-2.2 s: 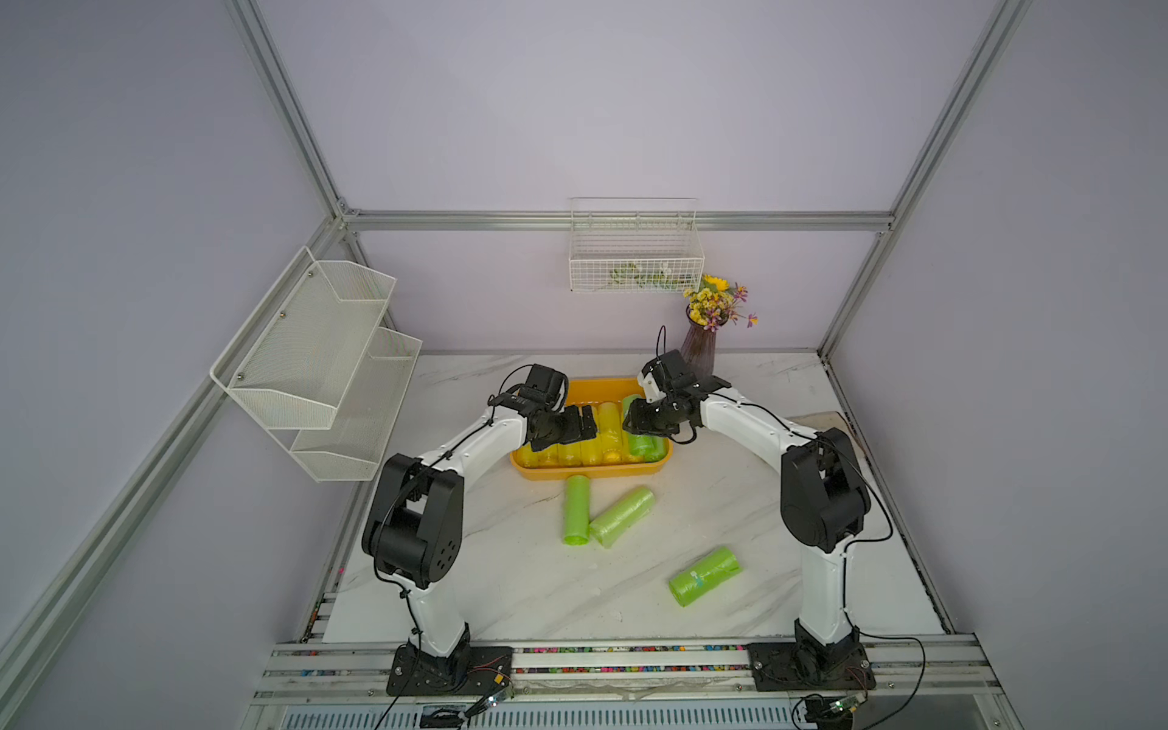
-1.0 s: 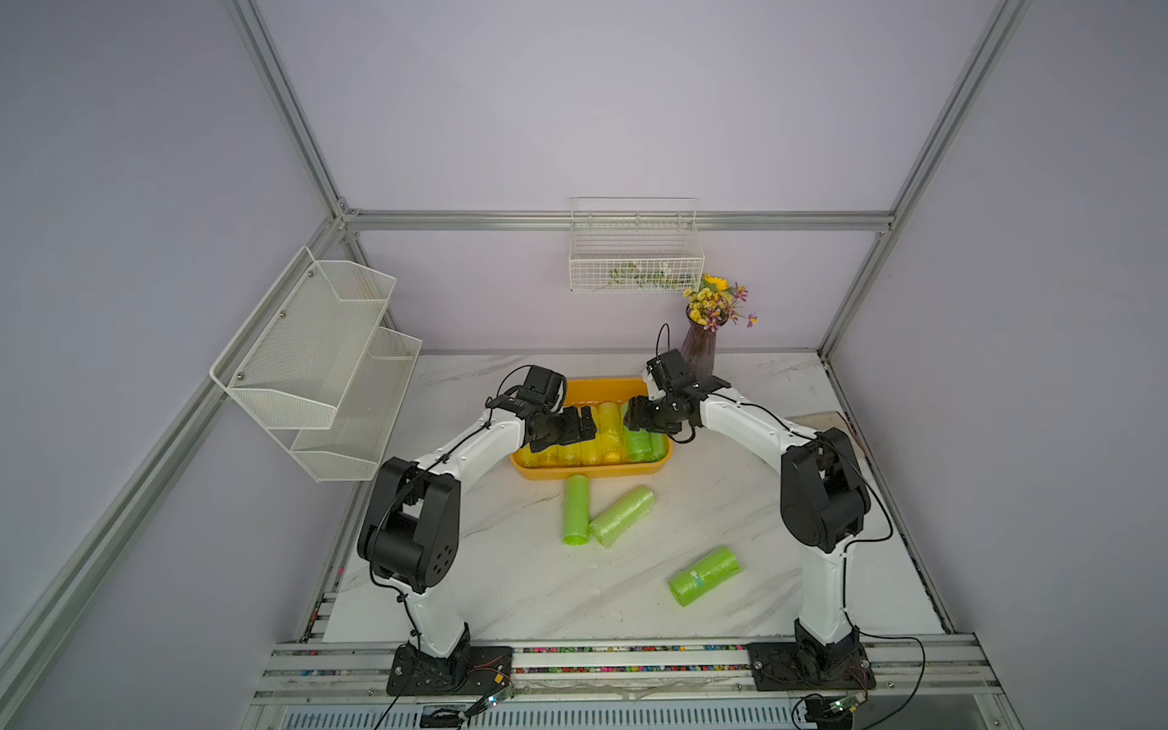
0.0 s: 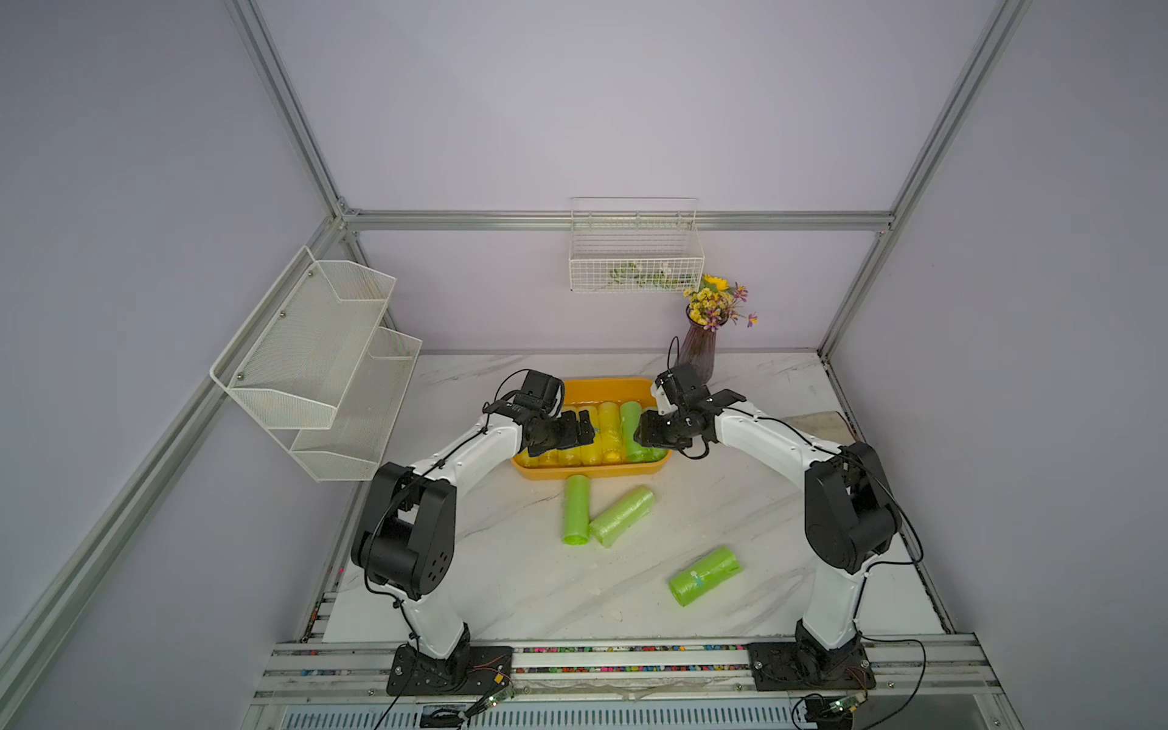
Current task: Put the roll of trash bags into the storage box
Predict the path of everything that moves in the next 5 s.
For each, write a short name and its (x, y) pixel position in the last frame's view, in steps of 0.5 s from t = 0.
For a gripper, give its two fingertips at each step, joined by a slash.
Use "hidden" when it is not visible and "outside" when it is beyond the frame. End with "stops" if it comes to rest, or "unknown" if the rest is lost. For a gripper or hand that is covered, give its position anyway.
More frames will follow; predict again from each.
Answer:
robot's right gripper: (634, 438)/(652, 440) (626, 433)/(642, 436) (629, 427)/(647, 430) (651, 441)/(672, 443) (684, 482)/(707, 487) (703, 525)/(730, 536) (701, 553)/(735, 567) (696, 561)/(732, 575) (677, 529)/(708, 535) (681, 521)/(717, 526) (674, 561)/(710, 558)

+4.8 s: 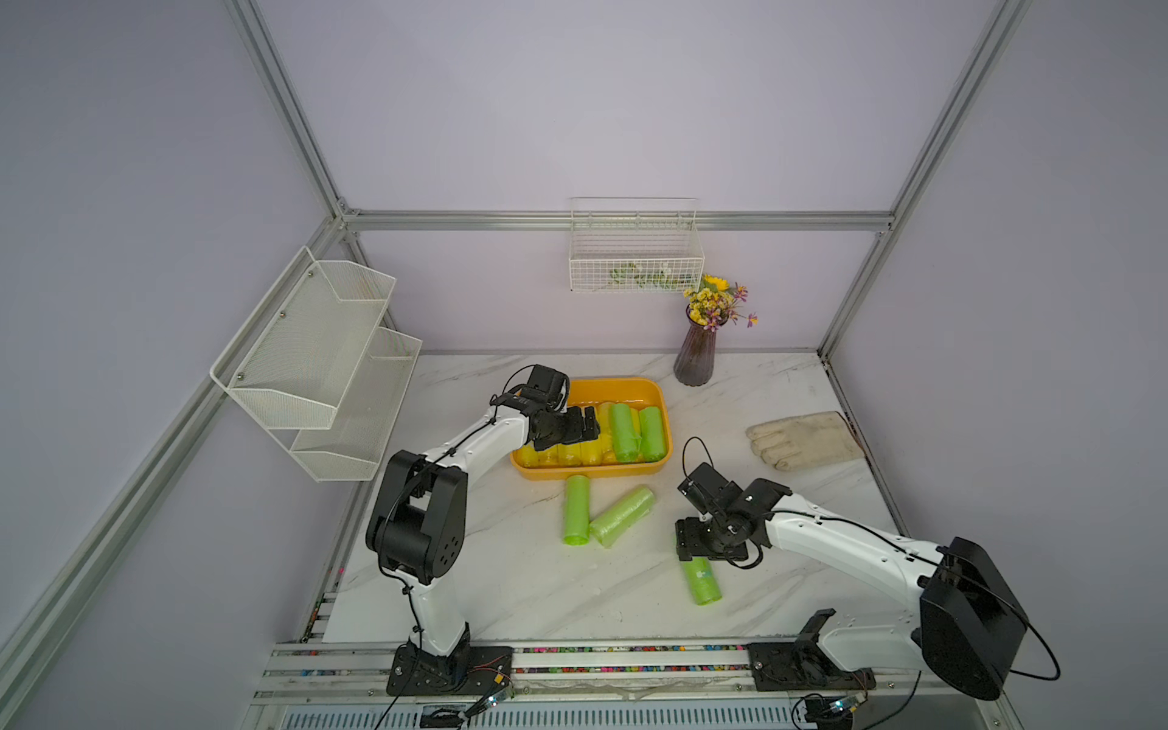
green trash bag roll: (697, 568) (697, 569) (699, 569) (697, 564) (684, 506) (662, 453) (648, 423) stops
robot's right gripper: (679, 550)/(715, 551) (674, 566)/(709, 562) (681, 569)/(709, 565) (684, 562)/(704, 559) (670, 505)/(689, 504) (650, 447)/(667, 447) (635, 421)/(651, 422) (630, 422)/(645, 423) (626, 422)/(647, 424) (629, 417)/(656, 420) (634, 428)/(651, 429)

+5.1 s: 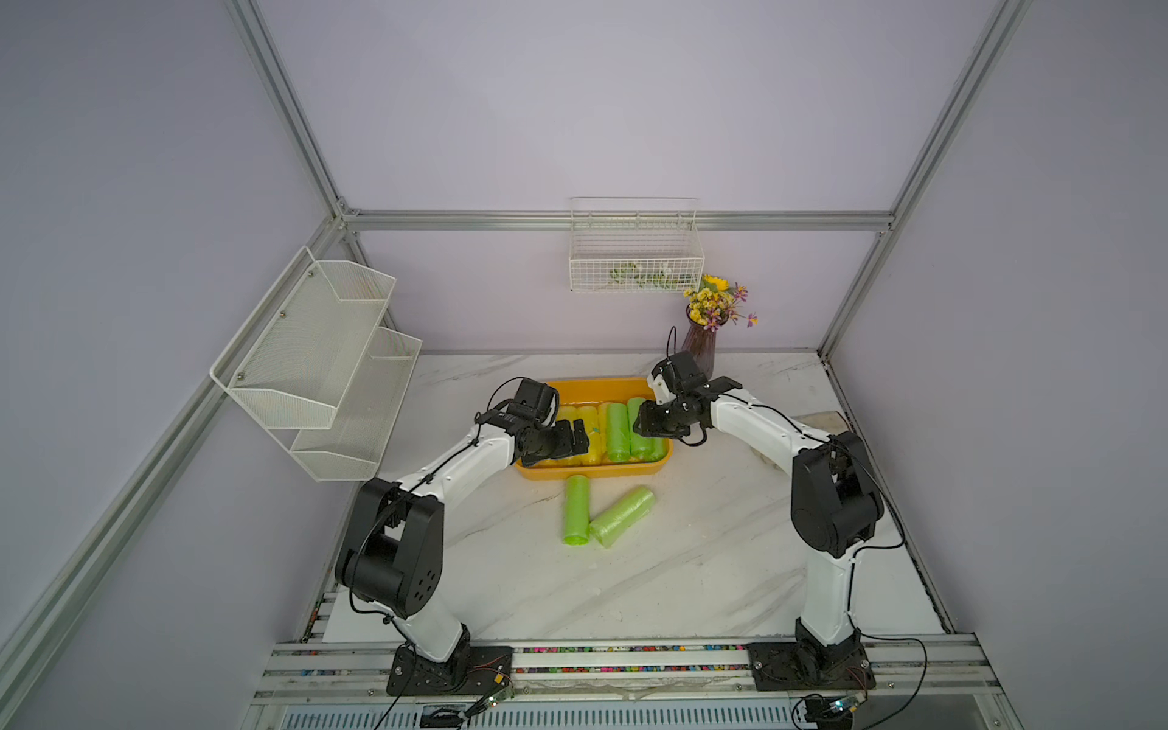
green trash bag roll: (577, 509) (577, 509) (577, 509) (577, 509) (577, 509) (577, 509) (578, 509) (581, 511) (584, 515) (592, 517) (585, 474)
robot's left gripper: (548, 452)/(588, 442) (551, 457)/(591, 447) (556, 466)/(597, 458) (559, 471)/(601, 465) (554, 497)/(598, 491) (562, 507)/(596, 503) (568, 511)/(594, 508) (573, 511)/(591, 509) (578, 510)/(595, 509) (589, 519)/(607, 520) (588, 470)/(605, 470)
robot's right gripper: (633, 429)/(649, 431) (632, 431)/(648, 432) (638, 418)/(655, 420) (645, 424)/(662, 425) (647, 427)/(664, 429) (649, 432)/(666, 434) stops

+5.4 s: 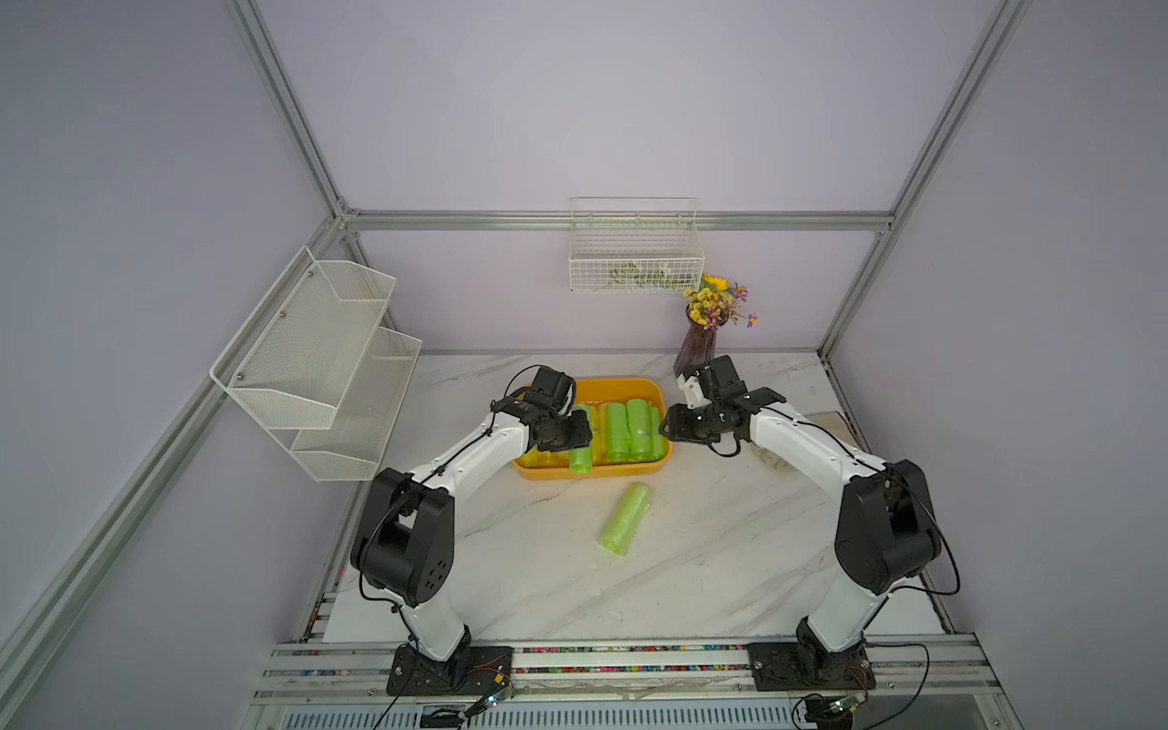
robot's left gripper: (575, 439)/(591, 436) (592, 431)/(607, 427) (590, 437)/(609, 432) (586, 439)/(610, 433) (578, 437)/(607, 430) (567, 425)/(606, 419) (578, 435)/(615, 438) (590, 474)/(626, 489) (600, 503)/(635, 521) (610, 508)/(644, 527) (614, 514)/(640, 529)
robot's right gripper: (660, 430)/(677, 432) (661, 429)/(678, 432) (662, 429)/(679, 432) (663, 430)/(680, 433) (666, 432)/(684, 435) (669, 433)/(686, 436) (670, 443)/(688, 446) stops

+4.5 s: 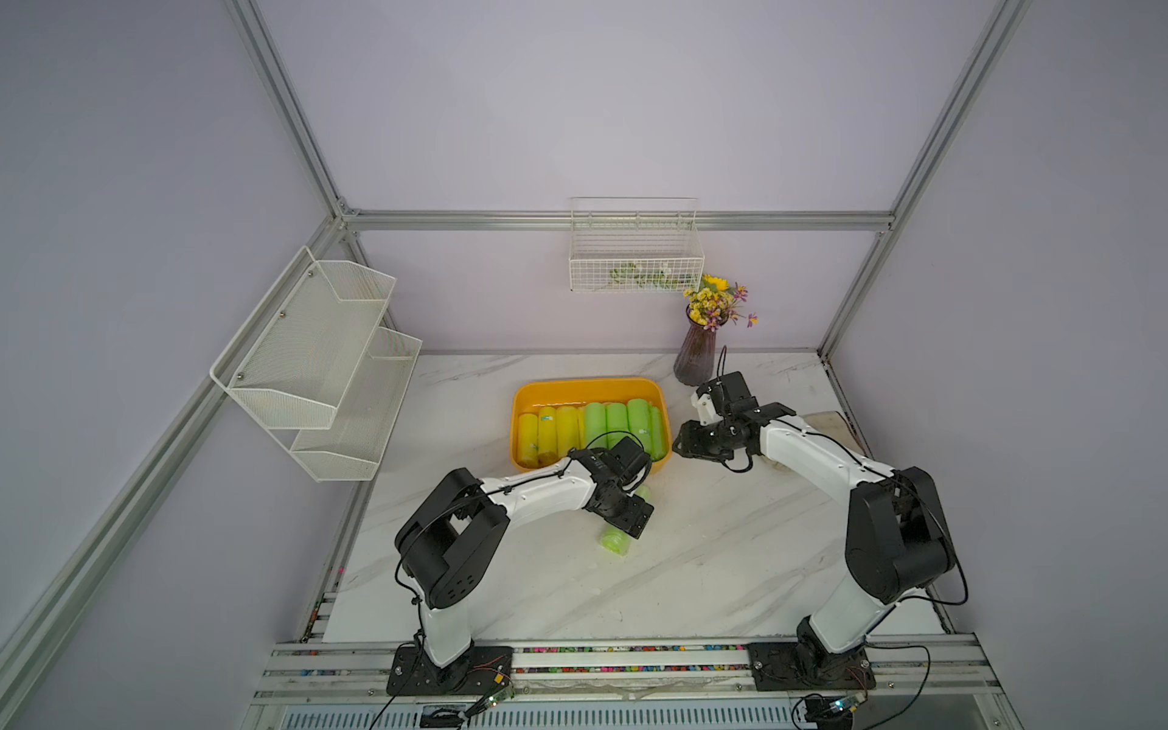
pale green trash bag roll: (626, 518) (626, 518) (626, 518) (625, 507) (625, 484) (593, 444) (546, 421) (555, 420) (565, 425) stops
robot's left gripper: (610, 509)/(644, 527) (614, 515)/(640, 529) (620, 518)/(637, 527) (623, 509)/(638, 517) (625, 479)/(641, 488) (588, 441)/(605, 445) (538, 423)/(556, 422) (551, 425)/(567, 422) (562, 428)/(577, 424) stops

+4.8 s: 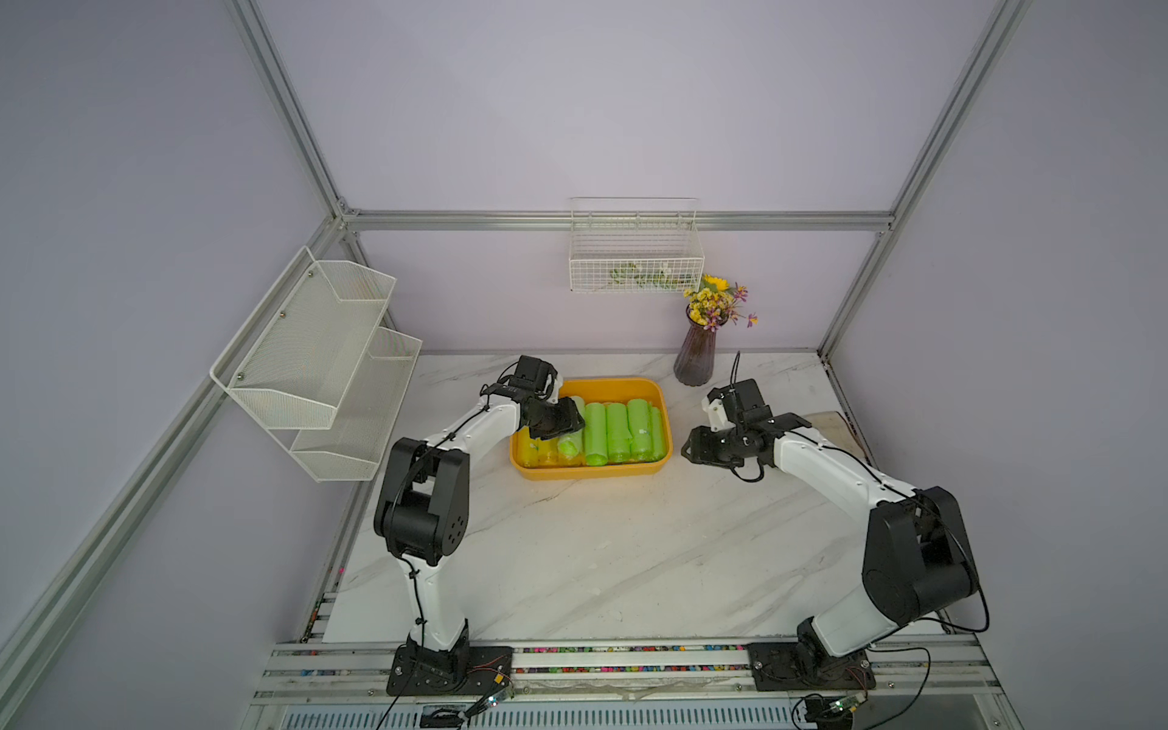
robot's left gripper: (568, 429)/(585, 424) (567, 433)/(587, 426) (565, 430)/(589, 423) (566, 424)/(587, 418) (558, 422)/(583, 416) (516, 430)/(551, 421) (465, 425)/(511, 415) (443, 437)/(489, 428) (438, 424)/(482, 414) (437, 415)/(484, 409) (439, 464)/(484, 458)
robot's right gripper: (682, 452)/(700, 455) (683, 454)/(701, 457) (685, 452)/(703, 455) (686, 451)/(704, 455) (687, 451)/(705, 454) (695, 445)/(712, 448) (713, 437)/(743, 441) (731, 443)/(777, 448) (726, 440)/(771, 443) (732, 437)/(777, 441) (744, 434)/(789, 441)

